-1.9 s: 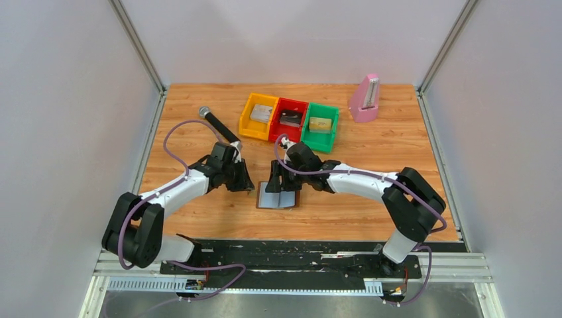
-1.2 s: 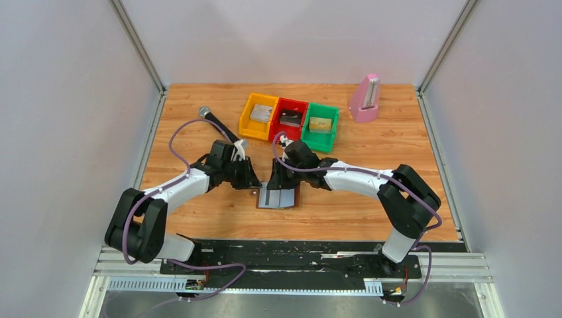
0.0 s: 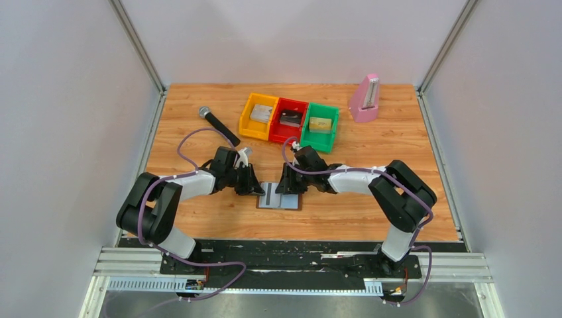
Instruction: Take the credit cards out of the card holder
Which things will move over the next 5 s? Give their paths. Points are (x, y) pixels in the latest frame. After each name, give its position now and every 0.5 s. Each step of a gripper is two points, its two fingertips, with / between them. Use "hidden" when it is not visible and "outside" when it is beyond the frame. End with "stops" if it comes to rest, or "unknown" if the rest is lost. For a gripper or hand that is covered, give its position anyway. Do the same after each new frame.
silver credit card: (271, 195) (272, 195) (277, 195) (283, 185) (288, 175) (278, 175) (268, 176) (275, 179) (279, 176) (261, 147) (252, 114)
robot's left gripper: (264, 193)/(264, 193) (264, 193)/(265, 193) (265, 193)/(265, 193) (264, 193)/(267, 192) (265, 171)/(272, 168) (266, 168)/(273, 161) (271, 169)/(274, 165) (273, 172)/(273, 172) (273, 173)/(273, 173) (253, 146)/(253, 146) (244, 106)/(244, 106)
robot's right gripper: (276, 191)/(283, 191) (276, 191)/(280, 191) (284, 190)/(285, 191) (290, 188)/(291, 188) (293, 175)/(294, 175) (287, 174)/(288, 173) (280, 177)/(281, 176) (279, 186)/(291, 175) (293, 178)/(309, 166) (285, 188)/(305, 177) (283, 191)/(303, 180)

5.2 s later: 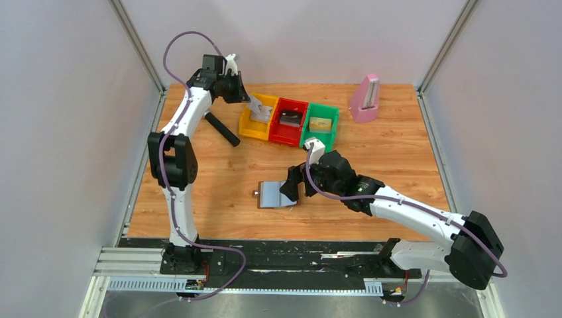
brown card holder with clear sleeves: (278, 195) (278, 195) (278, 195) (278, 195) (278, 195) (278, 195) (278, 195) (278, 195) (281, 195) (292, 198) (296, 199)
robot's left gripper: (249, 100)/(249, 100) (255, 101)/(255, 101) (259, 105)/(259, 105) (257, 103)/(262, 102) (254, 100)/(261, 99) (247, 120)/(254, 117) (244, 161)/(253, 158) (251, 191)/(260, 189) (254, 191)/(257, 191) (266, 199)/(266, 199) (269, 195)/(269, 195)
robot's right gripper: (281, 189)/(301, 179) (276, 186)/(297, 176) (277, 185)/(298, 174) (276, 185)/(298, 174) (277, 184)/(299, 175) (280, 187)/(301, 181) (286, 191)/(307, 188) (287, 193)/(308, 191) (287, 193)/(308, 191) (279, 194)/(299, 192) (279, 202)/(298, 200)

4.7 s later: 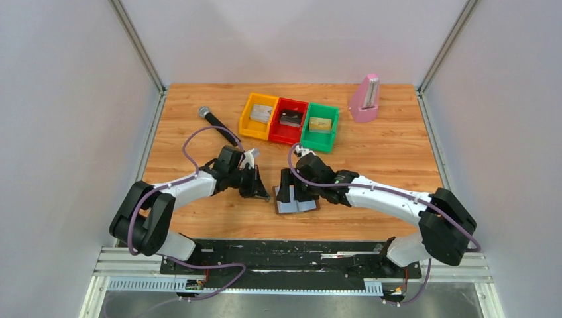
robot's right gripper: (278, 198)/(297, 196) (280, 201)/(298, 199) (280, 202)/(298, 200) (285, 199)/(300, 197) (296, 197)/(312, 195) (293, 193)/(310, 192) (280, 202)/(297, 199) (281, 203)/(296, 200) (283, 201)/(298, 198) (287, 198)/(302, 195) (282, 201)/(298, 198)

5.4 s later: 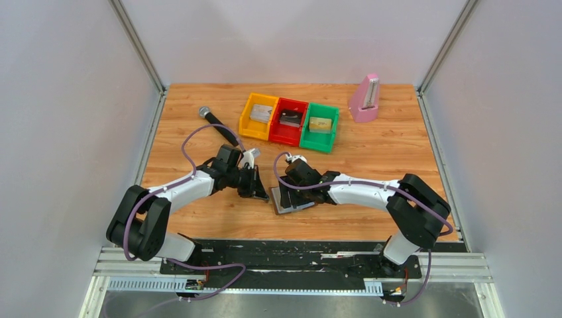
robot's left gripper: (269, 198)/(269, 198) (269, 197)/(269, 197) (269, 197)/(269, 197) (266, 196)/(266, 196) (259, 189)/(261, 189) (269, 185)/(271, 185) (272, 193)/(273, 193) (271, 198)/(271, 198) stops
robot's right gripper: (282, 203)/(297, 200) (285, 201)/(299, 197) (288, 197)/(303, 194) (294, 195)/(309, 192) (300, 194)/(315, 192) (295, 192)/(305, 191) (292, 196)/(301, 195) (292, 191)/(301, 190) (292, 196)/(301, 196) stops

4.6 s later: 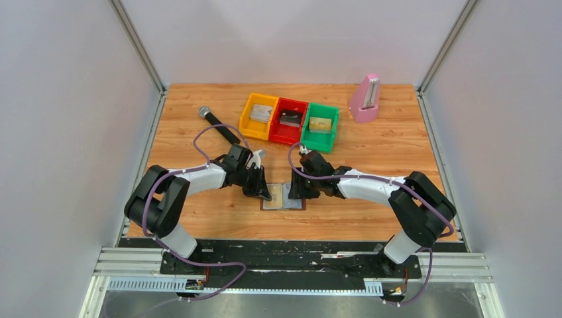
robot's left gripper: (271, 198)/(271, 198) (271, 198)/(271, 198) (271, 199)/(271, 199) (268, 195)/(269, 195) (261, 187)/(262, 187) (266, 188)/(266, 188) (267, 197)/(267, 197) stops
robot's right gripper: (289, 196)/(298, 196) (286, 195)/(297, 194) (282, 192)/(293, 192) (277, 194)/(287, 193) (271, 196)/(281, 195) (273, 194)/(280, 193) (279, 193)/(284, 193) (279, 193)/(284, 193) (282, 193)/(283, 193) stops

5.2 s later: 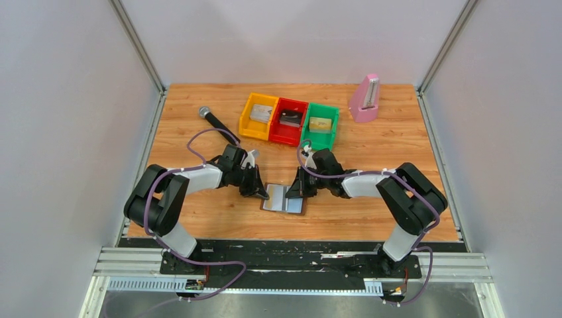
silver credit card: (279, 199) (279, 199) (280, 199) (290, 196) (297, 187) (284, 180) (267, 179) (264, 182) (278, 182) (285, 185) (286, 194)
robot's left gripper: (268, 197)/(268, 197) (268, 197)/(268, 197) (268, 197)/(268, 197) (268, 197)/(268, 197) (266, 189)/(271, 187) (270, 173)/(277, 168) (272, 177)/(278, 169) (276, 175)/(276, 175) (276, 179)/(276, 179) (278, 182)/(278, 182) (280, 190)/(280, 190)
robot's right gripper: (286, 195)/(287, 195) (286, 195)/(287, 196) (286, 196)/(287, 196) (294, 195)/(295, 195) (303, 184)/(304, 184) (294, 183)/(294, 182) (286, 181)/(287, 180) (282, 186)/(285, 183) (301, 173)/(310, 168) (291, 188)/(300, 181) (280, 185)/(284, 179)

